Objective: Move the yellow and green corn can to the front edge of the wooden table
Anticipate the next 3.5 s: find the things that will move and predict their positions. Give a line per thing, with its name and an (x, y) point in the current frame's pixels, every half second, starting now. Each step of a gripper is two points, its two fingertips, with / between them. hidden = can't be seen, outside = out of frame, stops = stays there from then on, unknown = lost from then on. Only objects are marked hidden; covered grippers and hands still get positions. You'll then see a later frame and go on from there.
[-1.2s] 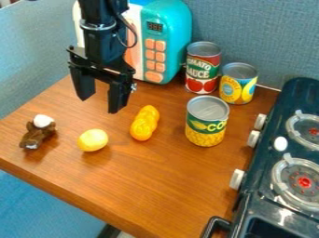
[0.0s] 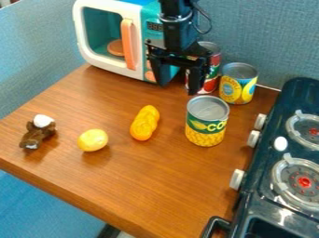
yellow and green corn can: (207, 121) (207, 121) (203, 124) (195, 131) (187, 137) (176, 148) (159, 177) (159, 179)
black robot gripper: (163, 85)/(192, 94) (182, 88)/(213, 96) (190, 93)/(223, 101) (183, 105)/(216, 113) (175, 116)/(210, 125) (166, 128)/(202, 139) (151, 144)/(187, 158) (158, 133)/(194, 146)

